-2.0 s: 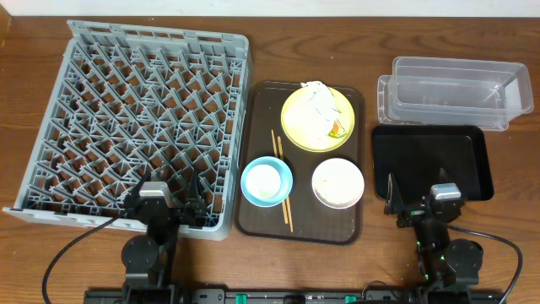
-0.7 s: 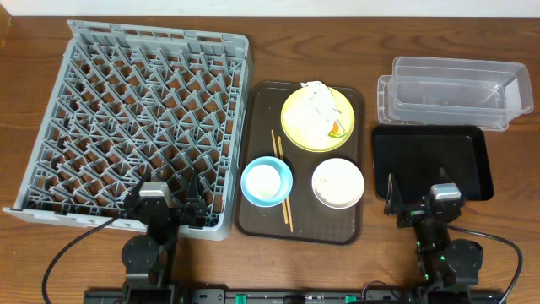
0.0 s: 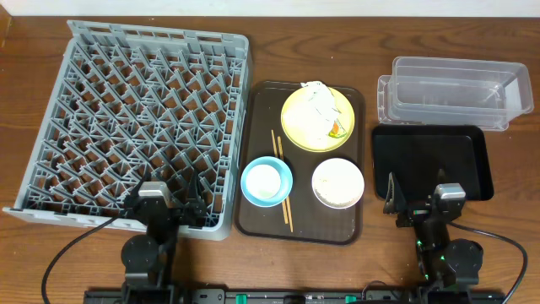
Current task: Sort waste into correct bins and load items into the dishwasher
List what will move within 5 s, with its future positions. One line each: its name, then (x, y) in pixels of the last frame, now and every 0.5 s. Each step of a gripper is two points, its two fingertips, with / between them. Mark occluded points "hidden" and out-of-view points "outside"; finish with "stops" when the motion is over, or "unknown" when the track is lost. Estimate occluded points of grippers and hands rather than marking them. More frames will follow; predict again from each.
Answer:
crumpled white napkin: (321, 106) (321, 106) (321, 106) (321, 106) (321, 106) (323, 91) (345, 73) (390, 85) (423, 93) (429, 92) (429, 92)
green and orange wrapper: (336, 127) (336, 127) (336, 127) (336, 127) (336, 127) (336, 127) hidden hidden (421, 106) hidden (424, 110)
robot's left gripper: (155, 173)/(199, 174) (154, 186)/(198, 186) (153, 182)/(198, 179) stops
robot's right gripper: (392, 174)/(437, 171) (389, 164)/(435, 158) (365, 140)/(401, 124) (334, 101)/(367, 82) (311, 119)/(340, 106) (324, 123)/(325, 123) (413, 68)/(413, 68) (442, 86)/(442, 87) (425, 63)/(448, 83) (332, 153)/(356, 145) (308, 187)/(322, 179)

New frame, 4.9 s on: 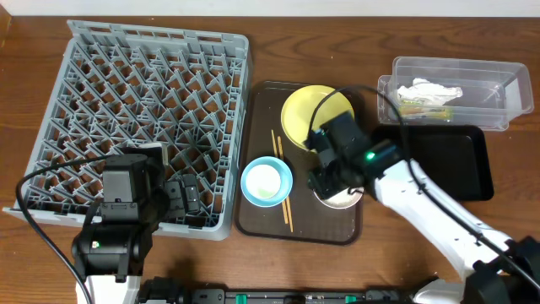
pinkish-white bowl: (337, 182) (337, 182) (337, 182) hidden (362, 155) (385, 148) (393, 153) (411, 151) (426, 150) (440, 149) (425, 142)
rice food scraps: (337, 183) hidden hidden hidden hidden (393, 162) (402, 170) (412, 175) (419, 174) (426, 171) (426, 171)
robot's right gripper: (310, 184)/(325, 176) (311, 195)/(319, 191) (311, 195)/(312, 194) (316, 193)/(316, 193) (342, 153)/(342, 153) (377, 139)/(377, 139) (394, 139)/(394, 139) (416, 139)/(416, 139) (448, 133)/(448, 133) (456, 134)/(456, 134) (455, 133)/(455, 133)

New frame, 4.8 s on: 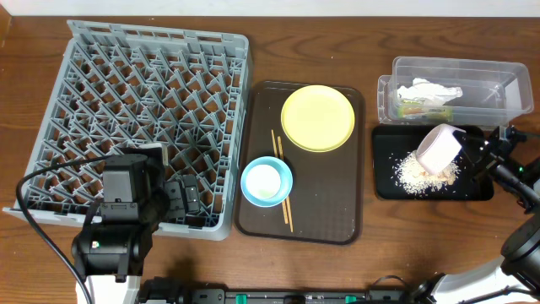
pinkish-white bowl: (439, 149) (399, 128) (359, 107) (332, 98) (354, 107) (395, 121) (417, 133) (393, 118) (350, 95) (322, 96) (321, 112)
robot's right gripper: (455, 133)/(455, 133) (437, 130)/(437, 130) (353, 109)/(353, 109) (311, 113)/(311, 113) (325, 125)/(325, 125) (400, 112)/(400, 112) (431, 120)/(431, 120) (422, 112)/(422, 112) (334, 101)/(334, 101) (304, 112)/(304, 112) (306, 134)/(308, 133)

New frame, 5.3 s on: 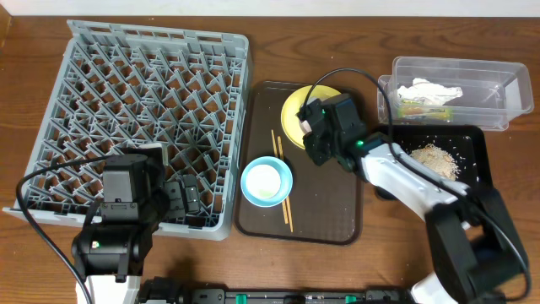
white cup: (263, 181) (263, 181) (263, 181) (273, 167) (282, 153) (291, 139) (290, 134) (290, 132) (290, 133) (290, 133) (283, 129)
robot's left gripper: (154, 183)/(198, 181) (154, 183)/(198, 181) (154, 183)/(198, 181) (154, 183)/(198, 181) (189, 155)/(225, 152) (247, 127)/(259, 124) (288, 137)/(293, 140) (293, 134)/(296, 136) (297, 137)/(300, 139) (297, 133)/(300, 142) (286, 123)/(290, 137)
robot's right gripper: (304, 139)/(313, 132) (282, 148)/(292, 141) (270, 177)/(279, 173) (278, 177)/(278, 177) (320, 125)/(320, 125) (300, 129)/(300, 129) (297, 122)/(297, 122) (296, 124)/(296, 124) (296, 125)/(296, 125) (296, 126)/(297, 124) (310, 121)/(313, 116)

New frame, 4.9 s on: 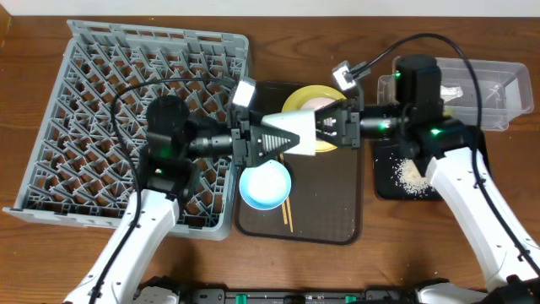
white cup: (289, 133) (256, 116) (210, 132) (164, 149) (151, 171) (155, 179) stops
light blue bowl: (265, 184) (265, 184) (265, 184) (265, 184) (265, 184) (265, 184) (265, 184) (265, 184) (265, 184) (263, 168) (261, 152)
robot's left gripper: (295, 129)/(298, 143) (257, 113)/(265, 124) (209, 108)/(227, 107) (145, 147)/(169, 134) (133, 182)/(159, 168) (141, 186)/(167, 172) (136, 168)/(172, 151) (237, 157)/(275, 169) (278, 188)/(302, 201) (290, 196)/(291, 197) (302, 188)/(303, 189)
robot's right gripper: (301, 126)/(304, 121) (326, 112)/(330, 108) (333, 115)/(341, 113) (353, 139)/(366, 139) (372, 141)/(387, 140) (372, 142)/(388, 141) (365, 144)/(395, 143) (382, 144)/(413, 147) stops

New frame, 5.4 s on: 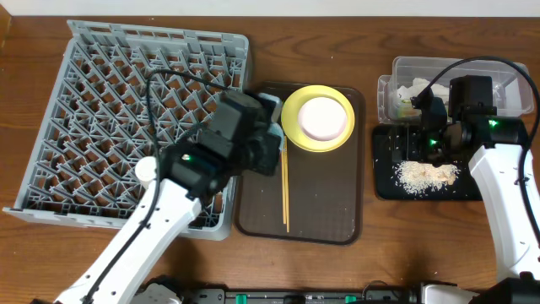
light blue bowl: (259, 139) (256, 132) (199, 103) (188, 102) (177, 103) (170, 110) (161, 119) stops
robot's left gripper: (280, 145)/(281, 145) (274, 131)/(274, 131) (206, 95)/(207, 95) (177, 88)/(177, 87) (173, 91)/(172, 90) (152, 100)/(152, 96) (135, 117)/(141, 98) (193, 110)/(228, 103) (294, 97)/(329, 117) (320, 115)/(348, 136) (319, 132)/(329, 139)
robot's right gripper: (382, 147)/(413, 149) (382, 147)/(413, 150) (382, 148)/(413, 151) (382, 148)/(413, 151) (382, 148)/(413, 151) (382, 149)/(413, 153) (382, 150)/(413, 153) (400, 154)/(441, 163) (406, 155)/(447, 165) stops

